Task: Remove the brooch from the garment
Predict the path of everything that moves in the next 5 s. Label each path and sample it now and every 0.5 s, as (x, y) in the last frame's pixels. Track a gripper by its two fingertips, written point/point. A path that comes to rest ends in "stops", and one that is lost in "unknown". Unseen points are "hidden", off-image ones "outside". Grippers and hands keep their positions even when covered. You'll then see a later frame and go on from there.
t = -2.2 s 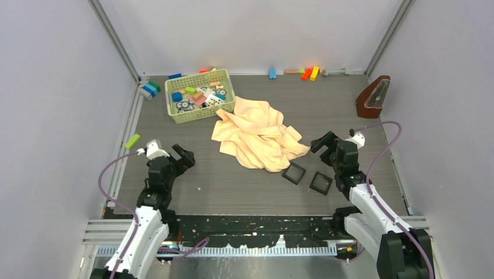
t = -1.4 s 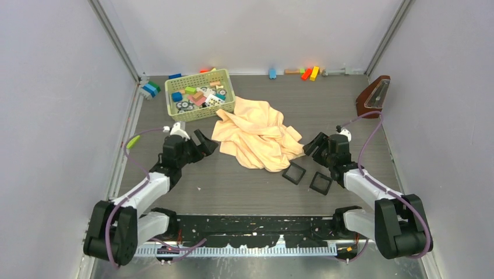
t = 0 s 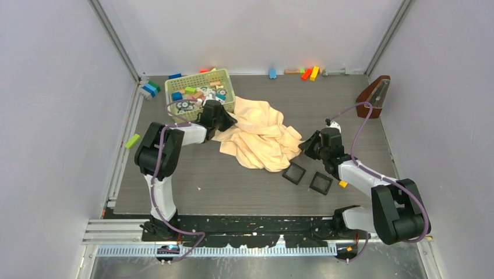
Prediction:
pale orange shirt: (258, 135) (252, 112) (245, 91) (238, 97) (229, 104) (220, 100) (227, 134) (234, 138) (234, 140) (240, 145) (248, 150)
round silver badge: hidden hidden hidden hidden hidden hidden hidden (226, 163) hidden (238, 166) (248, 171)
robot's left gripper: (235, 120)/(236, 120) (209, 77)/(209, 76) (133, 46)/(133, 46) (134, 58)/(134, 58) (145, 49)/(146, 48) (150, 99)/(150, 99) (193, 176)/(193, 176) (199, 180)/(199, 180) (217, 169)/(217, 169) (235, 206)/(236, 206) (247, 223)/(247, 223)
robot's right gripper: (301, 146)/(301, 146) (303, 108)/(303, 108) (313, 59)/(313, 59) (319, 59)/(319, 59) (284, 43)/(284, 43) (288, 58)/(288, 58) (289, 151)/(289, 152) (296, 144)/(296, 144) (299, 145)/(300, 146) (306, 146)/(306, 146) (315, 149)/(316, 149)

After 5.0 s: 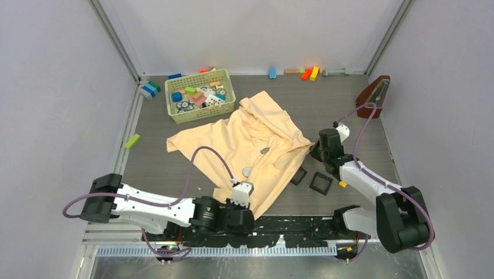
pale orange shirt: (247, 150) (255, 155) (255, 155) (254, 155) (253, 155) (251, 155) (248, 156) (239, 156) stops
leaf-shaped brooch: (265, 150) (272, 151) (272, 151) (272, 151) (272, 151) (268, 150) (254, 145) (235, 145) stops
round silver badge: (247, 171) (255, 171) (255, 171) (255, 171) (255, 171) (253, 171) (247, 171) (235, 171) stops
robot's left gripper: (246, 222)/(247, 222) (228, 207)/(247, 215) (207, 177)/(227, 180) (211, 152)/(231, 153) (222, 123)/(241, 124) (236, 125)/(236, 125) (215, 127)/(215, 127) (195, 134)/(195, 134) (187, 139)/(202, 136) (205, 137)/(220, 139) (228, 146)/(239, 150)
robot's right gripper: (314, 148)/(314, 149) (313, 142)/(327, 150) (292, 133)/(307, 138) (282, 143)/(297, 146) (274, 132)/(288, 133) (291, 128)/(291, 128) (287, 118)/(287, 118) (262, 117)/(278, 119) (253, 140)/(265, 141) (246, 143)/(255, 144) (254, 147)/(254, 147)

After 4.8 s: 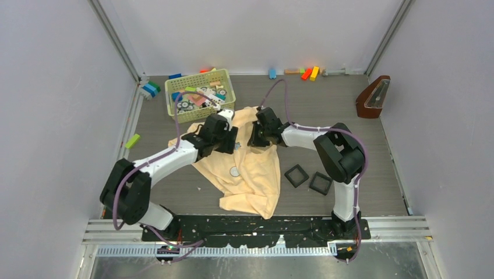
robot's left gripper: (221, 143)/(234, 146) (229, 145)/(240, 149) (229, 145)/(242, 148) (228, 146)/(239, 148) (225, 144)/(227, 144) (226, 145)/(229, 145) (227, 148)/(227, 148) (228, 147)/(228, 147) (233, 144)/(233, 144) (233, 142)/(233, 142) (233, 140)/(233, 140)
robot's right gripper: (249, 145)/(249, 145) (250, 139)/(250, 139) (246, 141)/(246, 141) (242, 144)/(242, 144) (244, 143)/(244, 143) (245, 145)/(245, 145) (246, 145)/(246, 145) (242, 143)/(251, 144) (242, 139)/(250, 144) (239, 136)/(243, 138) (237, 138)/(242, 142)

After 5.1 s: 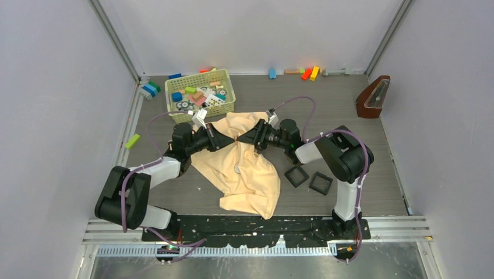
robot's left gripper: (233, 139)/(233, 139) (234, 138)/(234, 138) (233, 137)/(233, 137) (233, 138)/(233, 138) (235, 141)/(235, 141) (234, 142)/(234, 142) (233, 144)/(233, 144) (228, 143)/(228, 143) (231, 143)/(232, 143) (230, 147)/(231, 147) (218, 142)/(218, 142)
robot's right gripper: (237, 139)/(241, 142) (236, 137)/(239, 139) (237, 136)/(238, 138) (238, 138)/(239, 139) (238, 135)/(240, 138) (239, 137)/(240, 138) (238, 140)/(240, 141) (236, 141)/(241, 143) (241, 142)/(241, 142) (253, 134)/(253, 134) (252, 135)/(259, 139)

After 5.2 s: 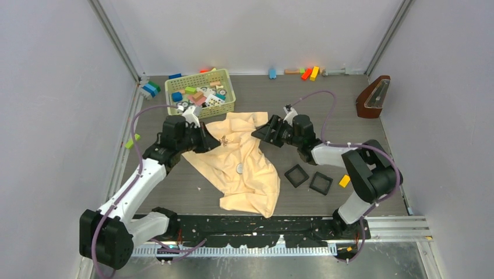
leaf-shaped brooch: (224, 141) (238, 136) (241, 134) (241, 134) (242, 138) (242, 140) (242, 140) (242, 140) (244, 141) stops
robot's left gripper: (219, 143)/(219, 143) (233, 137)/(233, 137) (235, 135)/(235, 135) (235, 136)/(235, 136) (237, 140)/(237, 140) (237, 140)/(237, 140) (237, 141)/(237, 141) (237, 141)/(238, 141) (238, 142)/(238, 142) stops
robot's right gripper: (252, 134)/(262, 138) (254, 133)/(259, 134) (249, 145)/(252, 145) (249, 144)/(252, 144) (248, 139)/(250, 139) (252, 133)/(260, 136) (247, 138)/(254, 141) (246, 136)/(250, 139) (243, 135)/(247, 139) (248, 130)/(252, 135) (253, 131)/(256, 136)

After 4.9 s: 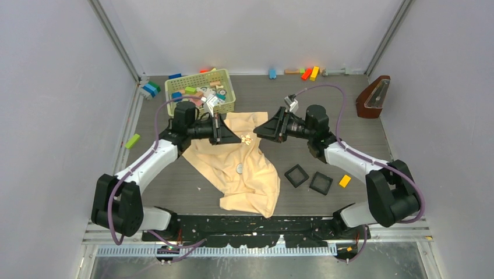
leaf-shaped brooch: (246, 139) (246, 138) (246, 138) (247, 139) (247, 140) (247, 141) (248, 141) (249, 142) (251, 142) (255, 139) (257, 140)
robot's left gripper: (241, 140)/(241, 140) (242, 138)/(242, 138) (242, 138)/(242, 138) (242, 138)/(242, 138) (242, 139)/(242, 139) (242, 139)/(242, 139) (243, 140)/(243, 140) (244, 143)/(244, 143) (246, 142)/(246, 142) (248, 148)/(250, 144) (257, 143)/(257, 141)
robot's right gripper: (254, 131)/(257, 134) (248, 134)/(249, 137) (248, 134)/(249, 136) (248, 134)/(249, 137) (248, 137)/(248, 138) (248, 139)/(250, 141) (248, 136)/(251, 140) (249, 138)/(251, 141) (250, 137)/(250, 138) (254, 136)/(254, 136) (256, 136)/(256, 136)

